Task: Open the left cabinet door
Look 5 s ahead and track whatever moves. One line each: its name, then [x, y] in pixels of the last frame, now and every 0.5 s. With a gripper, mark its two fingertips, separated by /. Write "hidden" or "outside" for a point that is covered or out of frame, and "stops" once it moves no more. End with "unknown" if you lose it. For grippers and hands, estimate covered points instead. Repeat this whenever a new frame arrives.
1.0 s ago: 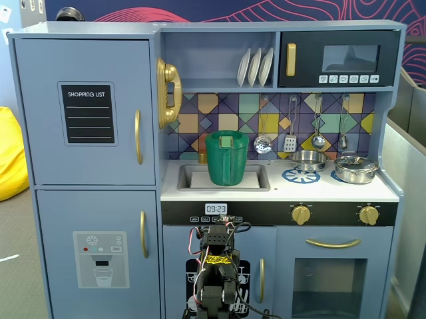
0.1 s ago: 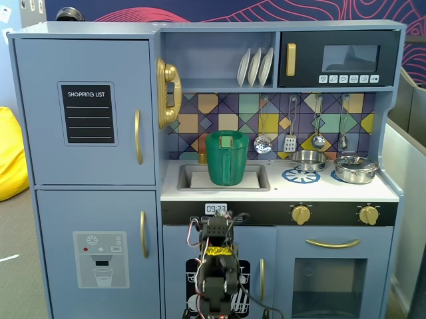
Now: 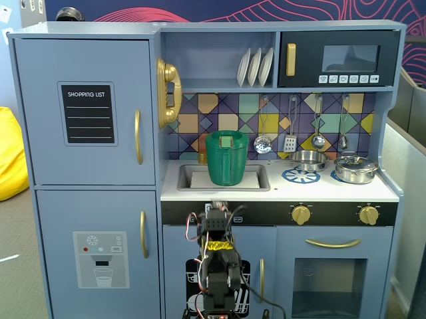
blue cabinet door with shopping list and gold handle: [89, 112] [89, 112] [89, 112] [89, 112] [89, 112] [87, 114] [83, 118] [81, 120] [81, 120] [81, 120] [77, 122]
gripper: [221, 270]/[221, 270] [200, 199]/[198, 200] [170, 151]/[163, 154] [146, 138]/[138, 142] [136, 135]/[128, 139] [125, 138]/[117, 142] [114, 144]/[107, 150] [113, 143]/[107, 150] [158, 119]/[151, 122] [165, 135]/[159, 138] [127, 145]/[122, 149]

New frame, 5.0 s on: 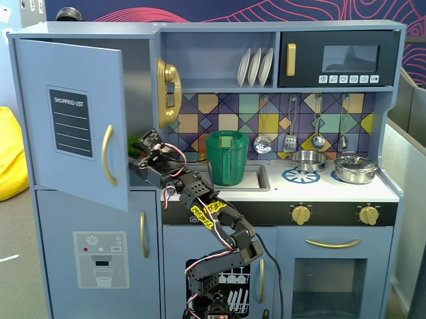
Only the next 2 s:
blue cabinet door with shopping list and gold handle: [77, 122] [62, 126] [56, 128] stops
gripper: [127, 145]/[122, 149] [91, 155]/[88, 161] [185, 183]/[181, 185] [227, 274]/[221, 274] [229, 281]/[225, 280]

